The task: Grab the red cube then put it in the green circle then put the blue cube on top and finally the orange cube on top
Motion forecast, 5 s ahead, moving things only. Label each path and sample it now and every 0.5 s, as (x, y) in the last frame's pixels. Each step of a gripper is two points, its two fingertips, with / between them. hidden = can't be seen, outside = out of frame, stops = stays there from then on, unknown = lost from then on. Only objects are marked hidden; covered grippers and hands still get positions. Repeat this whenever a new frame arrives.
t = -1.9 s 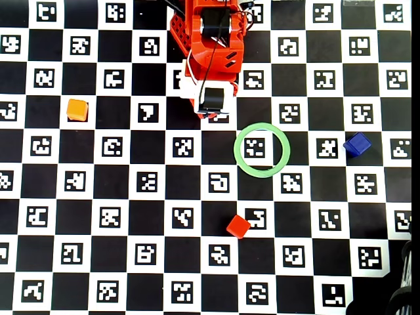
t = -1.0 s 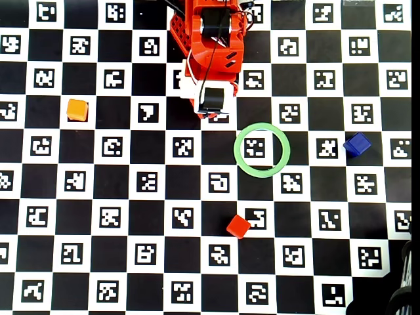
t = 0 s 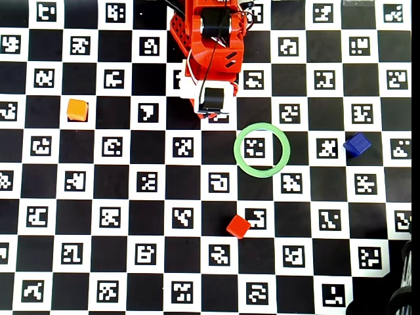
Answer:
red robot gripper: (207, 117)/(208, 112) (208, 117)/(208, 112) (219, 121)/(214, 112) (245, 156)/(238, 121) (270, 207)/(266, 153) (259, 227)/(262, 176) (242, 246)/(251, 197) (228, 261)/(242, 213) (226, 262)/(242, 214) (225, 263)/(242, 215) (222, 264)/(242, 216)

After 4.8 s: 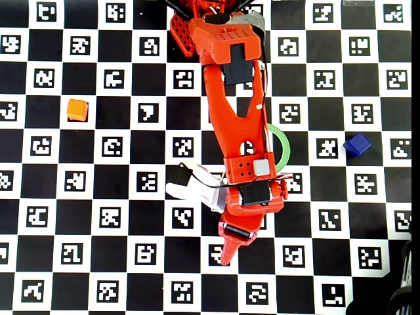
red robot gripper: (224, 264)/(242, 216) (220, 263)/(242, 217) (216, 263)/(243, 218) (216, 261)/(243, 218) (227, 246)/(243, 218) (231, 234)/(241, 215) (238, 217)/(246, 198) (260, 183)/(261, 162) (273, 161)/(272, 140) (271, 158)/(270, 138) (271, 157)/(271, 137)

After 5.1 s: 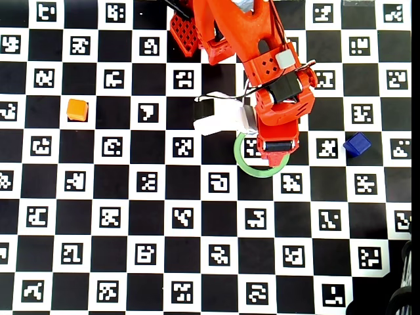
red robot gripper: (272, 156)/(271, 136) (268, 152)/(268, 132) (268, 150)/(268, 131) (269, 154)/(268, 134) (264, 158)/(265, 138) (263, 159)/(264, 139) (264, 158)/(265, 139) (263, 166)/(265, 138) (262, 178)/(265, 138) (262, 186)/(265, 139) (262, 184)/(266, 137)

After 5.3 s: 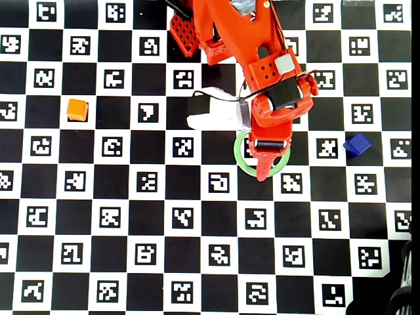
red robot gripper: (261, 180)/(264, 133) (282, 173)/(287, 125) (319, 169)/(324, 120) (360, 170)/(364, 123) (377, 168)/(381, 123) (369, 170)/(373, 126) (362, 172)/(365, 129) (364, 172)/(361, 129) (367, 172)/(358, 131) (372, 173)/(354, 135) (377, 170)/(351, 136)

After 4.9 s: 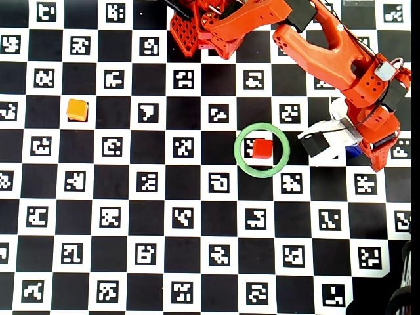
blue cube: (357, 144) (357, 144) (357, 144) (357, 144) (357, 144) hidden hidden hidden hidden hidden (254, 150)
red robot gripper: (377, 171)/(352, 135) (381, 166)/(350, 137) (382, 164)/(349, 138) (380, 162)/(349, 138) (368, 152)/(349, 138) (369, 153)/(351, 139) (370, 154)/(352, 139) (354, 155)/(339, 140) (315, 158)/(306, 140) (276, 160)/(274, 140) (255, 161)/(256, 140)

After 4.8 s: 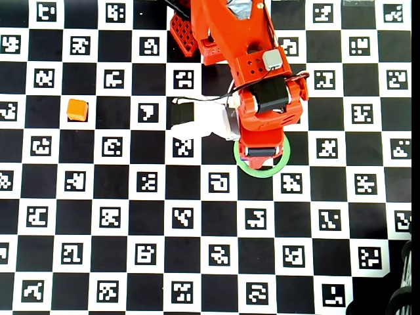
blue cube: (252, 151) (257, 149) (261, 148) (266, 146) (262, 148) (265, 148) stops
red robot gripper: (253, 161)/(254, 140) (257, 160)/(259, 139) (262, 158)/(264, 137) (267, 157)/(268, 136) (264, 159)/(265, 138) (267, 159)/(268, 138) (267, 158)/(268, 137) (267, 157)/(268, 136) (267, 158)/(268, 137) (267, 161)/(269, 136) (266, 165)/(270, 133)

